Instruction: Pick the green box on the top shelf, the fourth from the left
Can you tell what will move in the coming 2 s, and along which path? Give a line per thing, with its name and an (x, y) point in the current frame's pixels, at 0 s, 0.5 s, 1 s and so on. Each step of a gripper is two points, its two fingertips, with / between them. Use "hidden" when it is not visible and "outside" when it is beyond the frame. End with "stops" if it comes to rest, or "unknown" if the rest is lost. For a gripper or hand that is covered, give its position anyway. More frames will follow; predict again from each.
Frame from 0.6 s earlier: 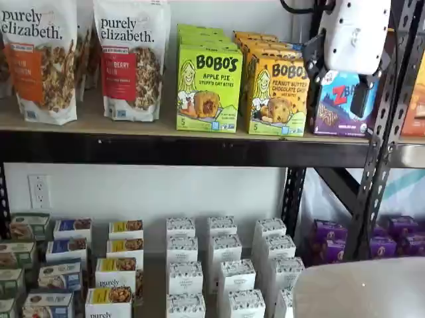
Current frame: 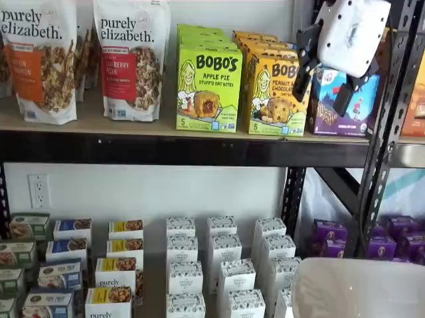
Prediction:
white robot gripper with black fingers: (299, 101)/(341, 115) (288, 92)/(329, 103) (266, 80)/(305, 89) (245, 68)/(285, 77) (235, 61)/(274, 70)

